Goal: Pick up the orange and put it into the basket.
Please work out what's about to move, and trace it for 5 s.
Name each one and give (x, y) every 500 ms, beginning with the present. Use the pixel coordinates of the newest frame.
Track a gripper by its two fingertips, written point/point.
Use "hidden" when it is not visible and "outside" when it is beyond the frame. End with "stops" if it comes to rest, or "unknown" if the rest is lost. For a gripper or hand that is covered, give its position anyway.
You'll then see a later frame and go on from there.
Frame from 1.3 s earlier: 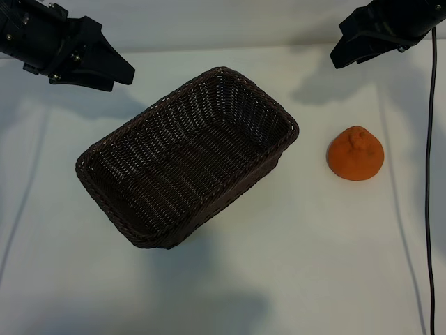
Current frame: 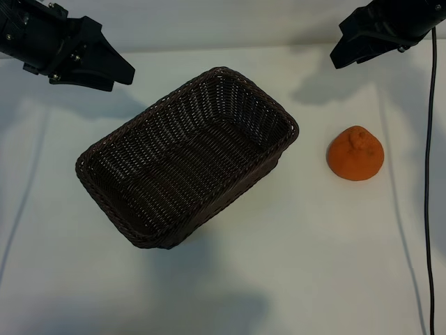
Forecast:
robot's left gripper: (114, 84)/(133, 78) (114, 84)/(133, 78) (114, 84)/(133, 77) (114, 81)/(133, 75) (113, 75)/(133, 68) (104, 79)/(124, 68) (76, 90)/(100, 78) (48, 92)/(76, 76) (39, 133)/(69, 117) (52, 167)/(81, 150) (53, 162)/(81, 145)
robot's right gripper: (336, 61)/(355, 57) (336, 65)/(355, 61) (337, 65)/(355, 61) (337, 66)/(355, 62) (337, 66)/(355, 62) (337, 66)/(355, 62) (337, 66)/(355, 62) (337, 66)/(355, 62) (337, 66)/(355, 62) (337, 67)/(355, 63) (330, 34)/(350, 32)

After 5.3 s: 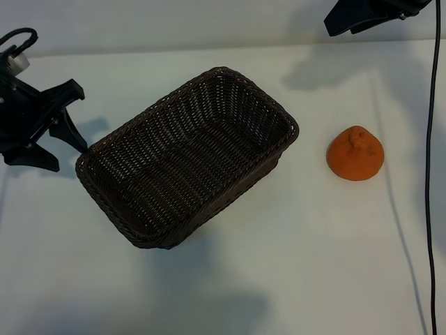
dark brown wicker basket: (187, 158) (187, 158) (187, 158) (188, 155) (191, 150) (194, 145) (186, 123) (161, 101) (160, 98) (161, 97) (166, 103)
robot's left gripper: (57, 166)/(84, 149) (67, 180)/(94, 163) (73, 201)/(98, 183) (84, 198)/(107, 179) (109, 203)/(118, 194) (110, 187)/(119, 180) (91, 159)/(101, 154) (65, 114)/(75, 110) (63, 107)/(74, 103) (64, 108)/(74, 104) (76, 100)/(86, 97)
robot's right gripper: (330, 28)/(349, 27) (331, 29)/(350, 27) (331, 29)/(351, 27) (331, 29)/(351, 27) (331, 29)/(351, 27) (331, 29)/(351, 27) (331, 29)/(351, 27) (332, 29)/(352, 27) (342, 44)/(362, 40) (342, 73)/(361, 69) (341, 75)/(360, 72)

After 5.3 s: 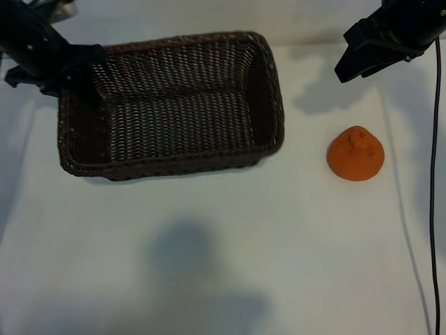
dark brown wicker basket: (171, 106) (189, 120) (206, 134) (224, 147) stops
robot's left gripper: (88, 103)/(98, 101) (127, 112)/(136, 111) (146, 129)/(155, 128) (150, 138)/(159, 136) (148, 137)/(165, 135) (134, 123)/(160, 118) (111, 82)/(139, 77) (115, 74)/(142, 67) (117, 62)/(144, 56) (117, 90)/(143, 86) (116, 86)/(142, 83)

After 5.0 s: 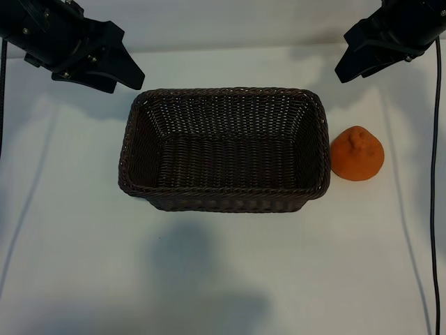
orange: (355, 154) (355, 154) (355, 154) (355, 154) (355, 154) (355, 154) (355, 154) (356, 153) (357, 152) (358, 152) (364, 120)
robot's right gripper: (341, 76)/(359, 72) (339, 76)/(362, 71) (364, 82)/(392, 73) (360, 98)/(387, 90) (357, 115)/(384, 109) (359, 120)/(385, 112) (356, 128)/(382, 121) (352, 136)/(378, 130) (347, 143)/(373, 137) (359, 149)/(363, 148) (370, 116)/(374, 115)

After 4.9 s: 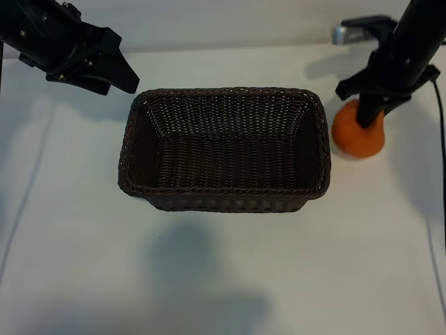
orange: (358, 129) (382, 90) (381, 75) (330, 91) (256, 126) (245, 133) (235, 143) (236, 155) (236, 162) (235, 166) (235, 166)
robot's right gripper: (362, 125)/(366, 124) (388, 82)/(393, 81) (387, 67)/(392, 66) (334, 82)/(338, 80) (260, 115)/(263, 114) (239, 129)/(243, 128) (234, 135)/(238, 133) (235, 151)/(239, 149) (226, 153)/(245, 143) (224, 158)/(246, 148) (223, 119)/(245, 108)

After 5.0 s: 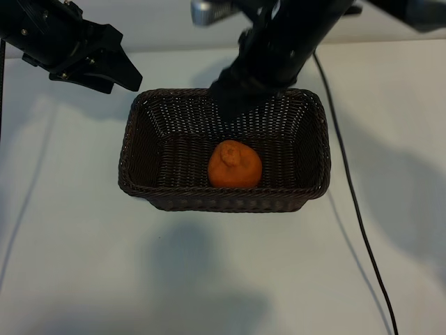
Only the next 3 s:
robot's right gripper: (223, 119)/(245, 108) (243, 100)/(264, 87) (281, 75)/(303, 65) (334, 47)/(357, 38) (375, 59)/(396, 53) stops

